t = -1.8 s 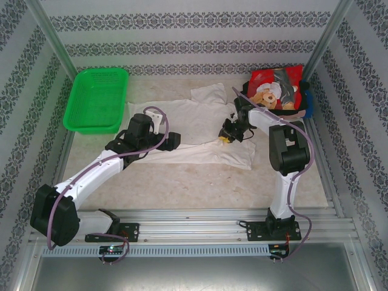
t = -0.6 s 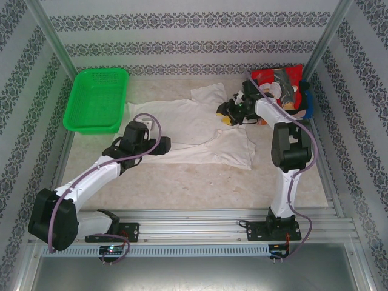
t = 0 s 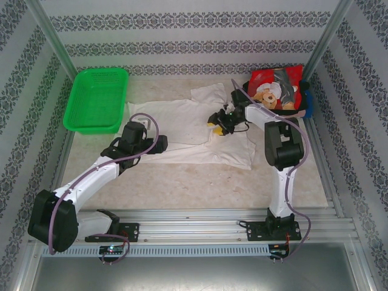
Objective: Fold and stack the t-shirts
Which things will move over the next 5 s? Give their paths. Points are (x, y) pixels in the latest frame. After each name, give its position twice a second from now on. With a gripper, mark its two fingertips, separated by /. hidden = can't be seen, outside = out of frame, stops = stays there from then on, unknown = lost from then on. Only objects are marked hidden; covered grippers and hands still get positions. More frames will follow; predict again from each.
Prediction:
white t-shirt: (192, 130) (192, 130) (192, 130) (191, 131) (190, 136) (189, 144) (187, 152) (187, 152) (191, 153) (199, 155) (206, 158)
robot's left gripper: (144, 136)/(164, 134) (139, 141)/(159, 139) (134, 146)/(154, 142) (127, 160)/(145, 154) (124, 173)/(141, 165) (123, 186)/(140, 177) (119, 186)/(139, 174) (107, 140)/(126, 127) (110, 131)/(129, 119) (109, 132)/(129, 120) (120, 133)/(138, 125)
robot's right gripper: (206, 124)/(212, 130) (207, 118)/(213, 124) (222, 147)/(230, 152) (227, 143)/(236, 148) (231, 155)/(241, 159) (238, 173)/(248, 177) (240, 177)/(250, 182) (234, 155)/(244, 160) (231, 161)/(241, 165) (247, 172)/(257, 176) (243, 159)/(261, 166)

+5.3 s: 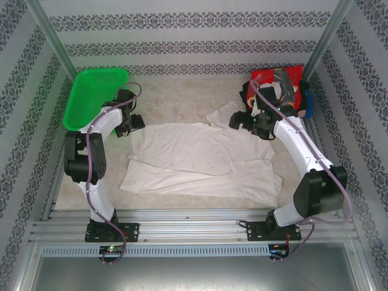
white t-shirt: (206, 158) (206, 158) (206, 158) (206, 158) (206, 158) (206, 157) (206, 157) (206, 156) (206, 156) (206, 155) (206, 147)
robot's left gripper: (126, 129)/(140, 123) (128, 124)/(138, 119) (129, 124)/(137, 120) (134, 122)/(134, 122) (135, 118)/(135, 118) (136, 112)/(136, 112) (138, 111)/(138, 111) (138, 110)/(138, 110) (137, 108)/(137, 108) (137, 107)/(137, 107) (135, 102)/(135, 102)
robot's right gripper: (231, 124)/(250, 130) (225, 106)/(244, 112) (231, 106)/(249, 113) (230, 95)/(247, 102) (229, 96)/(243, 102) (225, 96)/(237, 102) (226, 99)/(237, 103) (231, 101)/(236, 103) (230, 99)/(232, 100) (233, 95)/(233, 95) (241, 79)/(241, 79)

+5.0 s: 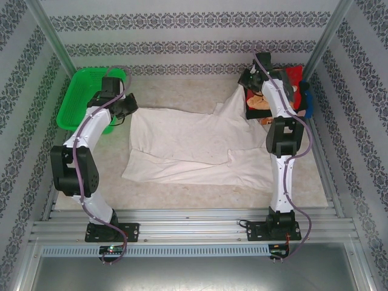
white t-shirt: (206, 146) (204, 147) (195, 146) (195, 146) (195, 147) (195, 151) (196, 155) (197, 158) stops
robot's left gripper: (134, 102)/(134, 102) (118, 111)/(118, 111) (109, 114)/(109, 114) (114, 112)/(114, 112) (112, 118)/(112, 118) (111, 124)/(111, 124) (109, 131)/(109, 131) (109, 138)/(109, 138) (111, 143)/(112, 143) (112, 149)/(113, 149) (105, 150)/(117, 144)
robot's right gripper: (241, 80)/(241, 80) (236, 81)/(236, 81) (226, 82)/(227, 82) (227, 81)/(227, 82) (235, 91)/(236, 91) (245, 102)/(245, 103) (247, 116)/(248, 116) (248, 128)/(248, 128) (248, 138)/(248, 138) (248, 141)/(248, 141) (247, 144)/(248, 144)

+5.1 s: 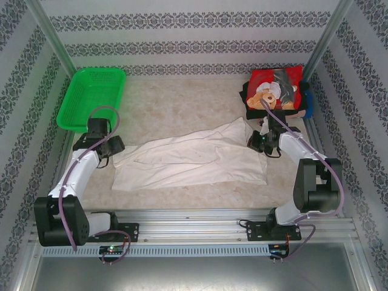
robot's left gripper: (106, 146)/(118, 140) (146, 130)/(158, 128) (161, 126)/(172, 125) (167, 129)/(178, 128) (170, 133)/(181, 133) (170, 132)/(182, 134) (147, 121)/(167, 123) (139, 128)/(161, 131) (135, 133)/(157, 137) (131, 139)/(154, 142) (133, 144)/(156, 146)
robot's right gripper: (247, 144)/(248, 144) (250, 149)/(250, 149) (251, 154)/(251, 154) (251, 159)/(253, 160) (245, 148)/(256, 153) (221, 127)/(230, 130) (215, 134)/(224, 135) (215, 139)/(222, 139) (219, 144)/(219, 144) (220, 146)/(220, 146) (224, 164)/(225, 164)

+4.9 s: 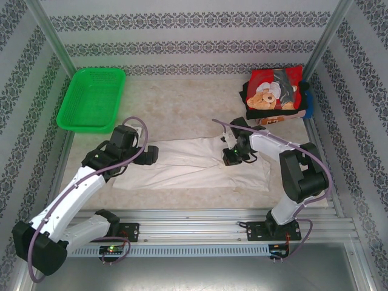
robot's left gripper: (132, 144)/(155, 145) (138, 144)/(160, 145) (144, 143)/(164, 141) (136, 150)/(156, 147) (136, 152)/(156, 148) (141, 141)/(160, 138) (142, 135)/(161, 133) (141, 139)/(160, 138) (142, 140)/(160, 140) (143, 143)/(162, 142) (151, 136)/(169, 137)
robot's right gripper: (224, 163)/(224, 163) (223, 159)/(232, 158) (231, 150)/(240, 154) (234, 162)/(238, 163) (234, 166)/(238, 168) (227, 163)/(231, 167) (223, 167)/(226, 168) (223, 166)/(224, 167) (222, 173)/(222, 173) (222, 156)/(228, 162) (235, 153)/(236, 154)

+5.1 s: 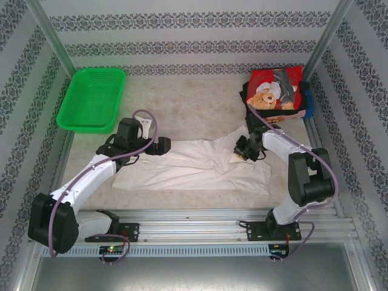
white t-shirt: (197, 163) (197, 163) (197, 163) (192, 160) (181, 150) (170, 145) (169, 144) (169, 144) (175, 143) (181, 141) (185, 139)
robot's left gripper: (151, 135)/(170, 137) (151, 136)/(170, 138) (154, 138)/(173, 140) (151, 150)/(168, 148) (139, 153)/(154, 148) (139, 161)/(154, 155) (139, 143)/(155, 136) (136, 151)/(148, 147) (139, 161)/(150, 158) (164, 161)/(174, 158) (167, 149)/(179, 144)
robot's right gripper: (235, 154)/(236, 155) (234, 170)/(236, 172) (235, 161)/(238, 163) (231, 159)/(233, 161) (212, 135)/(215, 136) (192, 103)/(196, 106) (196, 78)/(203, 83) (186, 136)/(190, 138) (189, 128)/(193, 130) (203, 103)/(208, 108) (193, 87)/(201, 95)

